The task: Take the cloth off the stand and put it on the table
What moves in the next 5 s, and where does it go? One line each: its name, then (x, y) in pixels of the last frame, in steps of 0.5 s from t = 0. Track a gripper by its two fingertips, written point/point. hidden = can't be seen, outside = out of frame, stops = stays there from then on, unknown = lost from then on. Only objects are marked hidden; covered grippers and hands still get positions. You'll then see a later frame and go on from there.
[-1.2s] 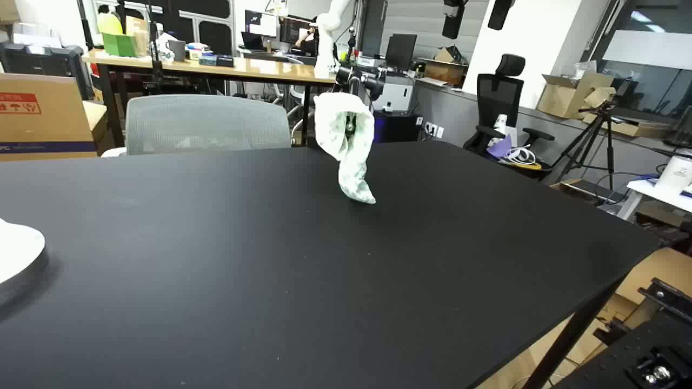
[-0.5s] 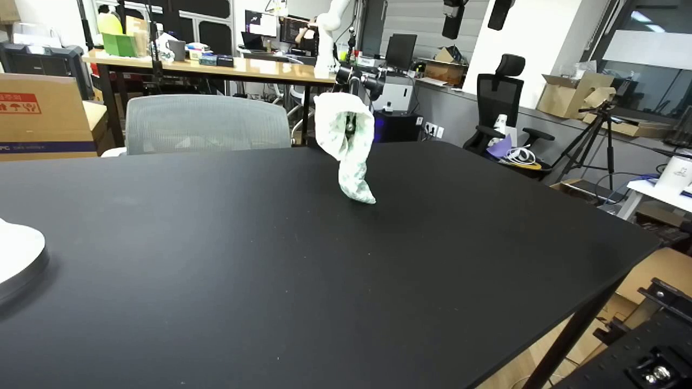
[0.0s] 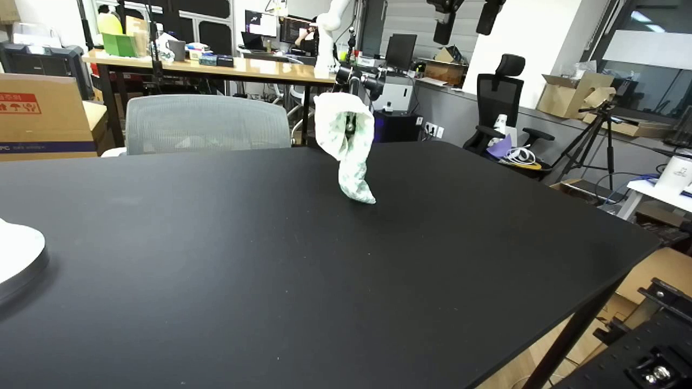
white cloth with green pattern: (347, 140) (347, 140) (347, 140) (347, 140) (348, 141) (352, 141) (361, 138) (380, 155) (392, 174) (402, 192) (409, 205)
gripper: (480, 32)/(442, 41) (423, 68)/(393, 81) (398, 100)/(370, 115) (379, 108)/(356, 120) (369, 113)/(360, 118) (366, 109)/(366, 109) (386, 97)/(385, 97) (412, 116)/(412, 117) (426, 143)/(426, 144) (426, 158)/(426, 158) (421, 160)/(413, 163)

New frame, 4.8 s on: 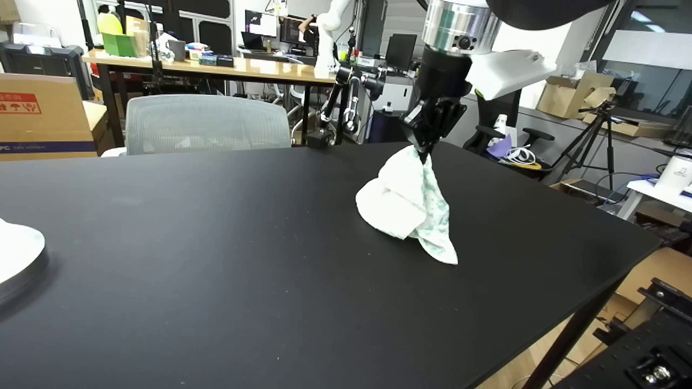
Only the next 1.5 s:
gripper: (421, 159)/(420, 159) (425, 156)/(406, 164) (433, 139)/(394, 150) (443, 116)/(401, 126)

